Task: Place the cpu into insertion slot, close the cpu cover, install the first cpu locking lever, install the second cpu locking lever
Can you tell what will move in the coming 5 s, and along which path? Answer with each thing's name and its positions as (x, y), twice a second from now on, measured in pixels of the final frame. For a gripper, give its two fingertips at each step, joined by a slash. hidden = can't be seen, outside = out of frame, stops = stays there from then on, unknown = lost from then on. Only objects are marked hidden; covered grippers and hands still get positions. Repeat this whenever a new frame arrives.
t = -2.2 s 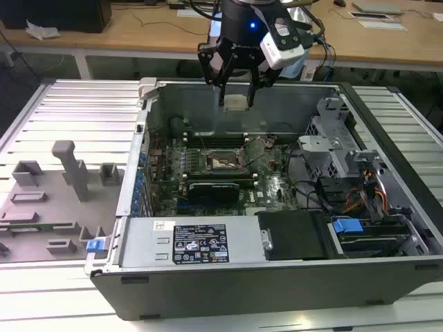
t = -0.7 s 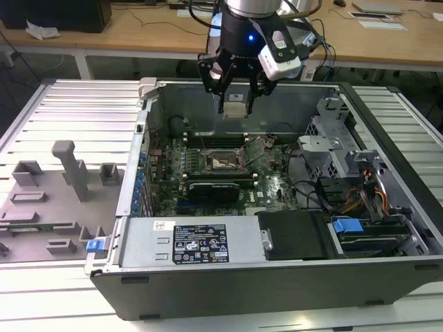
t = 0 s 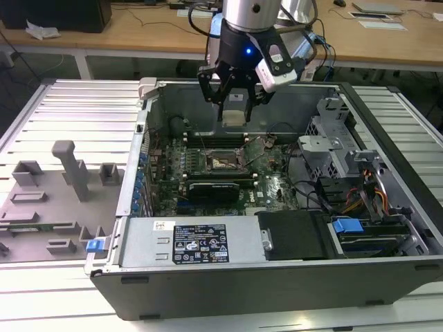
silver CPU chip: (234, 119) (233, 124) (232, 129) (231, 134) (230, 137) stops
gripper: (245, 119)/(222, 118) (244, 125)/(221, 124) (243, 130)/(220, 129) (241, 135)/(219, 134) (241, 138)/(219, 137) (241, 140)/(219, 138) (241, 141)/(220, 138) (242, 142)/(220, 138) (242, 143)/(222, 137) stops

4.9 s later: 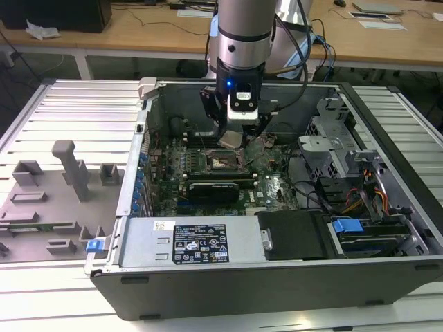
gripper: (243, 145)/(224, 137) (243, 146)/(225, 137) (243, 147)/(226, 137) (243, 149)/(228, 137) (243, 150)/(229, 137) (243, 151)/(231, 138) (242, 152)/(232, 138) (242, 153)/(233, 138) (241, 154)/(234, 139) (240, 155)/(235, 140) (239, 157)/(235, 142)

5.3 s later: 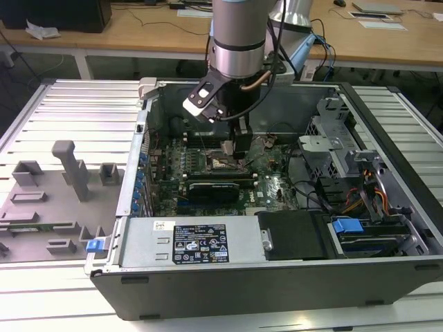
silver CPU chip: (233, 148) (233, 150) (233, 152) (233, 153) (232, 153) (231, 152) (229, 152) (227, 154) (226, 156) stops
gripper: (238, 157)/(235, 142) (237, 160)/(234, 145) (237, 162)/(234, 147) (236, 163)/(233, 148) (235, 162)/(232, 147) (233, 162)/(231, 147) (232, 161)/(229, 147) (230, 163)/(228, 148) (229, 165)/(227, 150) stops

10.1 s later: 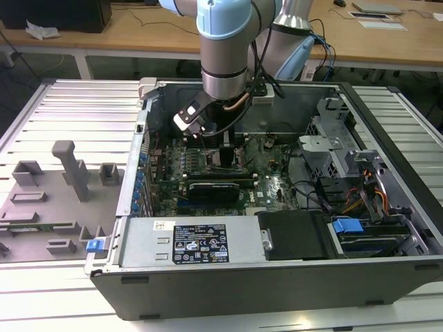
gripper: (226, 166)/(225, 149) (226, 165)/(225, 150) (226, 161)/(225, 155) (226, 158)/(226, 158) (224, 158)/(224, 158) (224, 159)/(224, 158) (224, 158)/(224, 158) (225, 154)/(225, 154) (225, 153)/(225, 152) (226, 148)/(226, 148) (226, 142)/(226, 141)

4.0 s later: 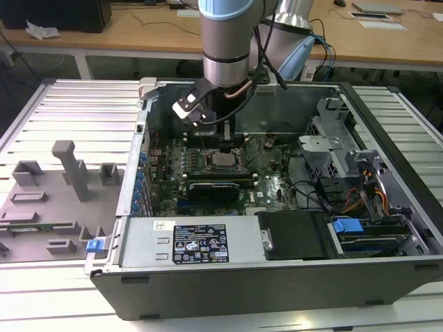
gripper: (225, 153)/(225, 152) (226, 148)/(226, 148) (226, 142)/(226, 141) (226, 141)/(226, 141) (227, 141)/(227, 141) (227, 140)/(227, 140) (227, 140)/(227, 140) (230, 140)/(230, 140) (253, 140)/(253, 140) (268, 140)/(268, 140) (271, 142)/(271, 142)

